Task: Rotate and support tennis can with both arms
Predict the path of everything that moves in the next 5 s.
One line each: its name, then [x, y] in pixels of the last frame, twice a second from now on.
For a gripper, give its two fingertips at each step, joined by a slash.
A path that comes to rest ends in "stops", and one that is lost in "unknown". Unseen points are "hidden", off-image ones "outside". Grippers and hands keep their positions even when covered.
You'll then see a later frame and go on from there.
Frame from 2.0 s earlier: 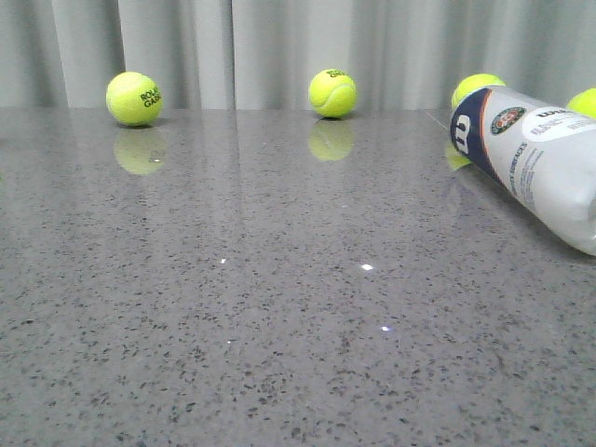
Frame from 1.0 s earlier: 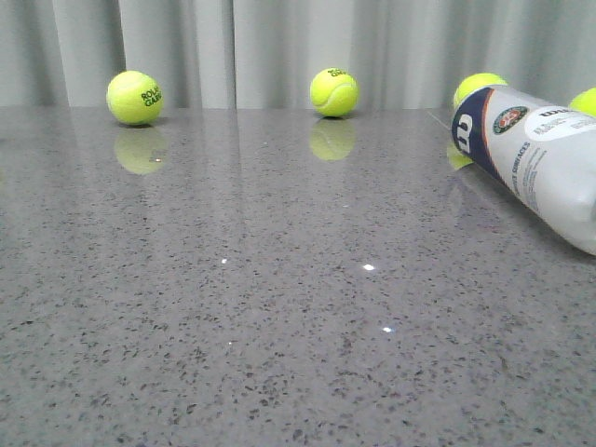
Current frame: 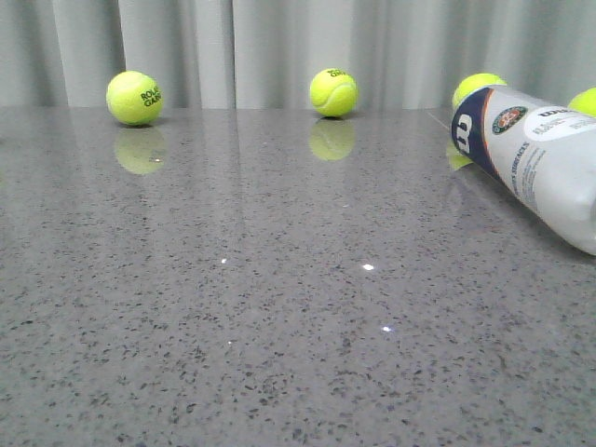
white and blue tennis can: [540, 162] [541, 162] [542, 161] [546, 156] [443, 96] [380, 155] [375, 156] stops
robot's right gripper: outside outside [523, 105]/outside [518, 124]/[586, 145] [432, 86]/[454, 72] [382, 153]/[376, 126] [378, 156]/[372, 122] [384, 83]/[377, 56] [400, 30]/[400, 30] outside outside

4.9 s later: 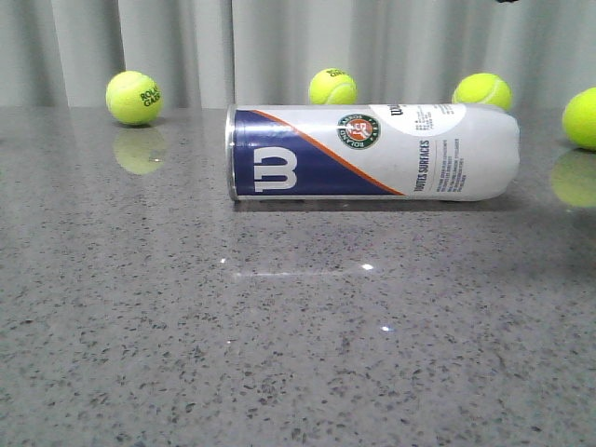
white and blue tennis can: [372, 153] [371, 152] [371, 152] [371, 153] [372, 153] [372, 153] [378, 147] [388, 137] [369, 93] [343, 42] [298, 0]
robot's left gripper: outside outside outside outside outside [67, 67]/[105, 9] [230, 140]/[263, 82] [293, 111]/[309, 73] [309, 63]/[311, 56] outside outside

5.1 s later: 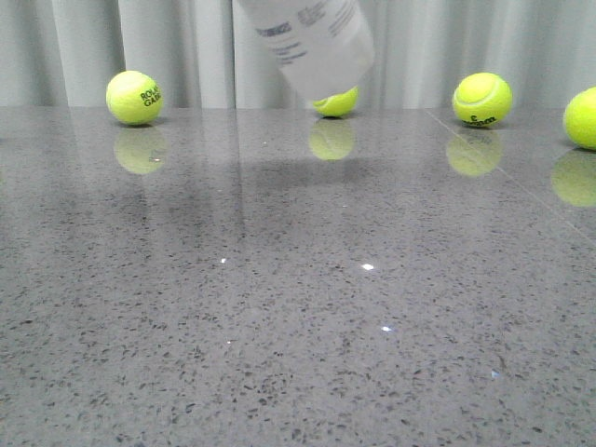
white and blue tennis can: [275, 0] [277, 37] [264, 56] [276, 53] [281, 51] stops

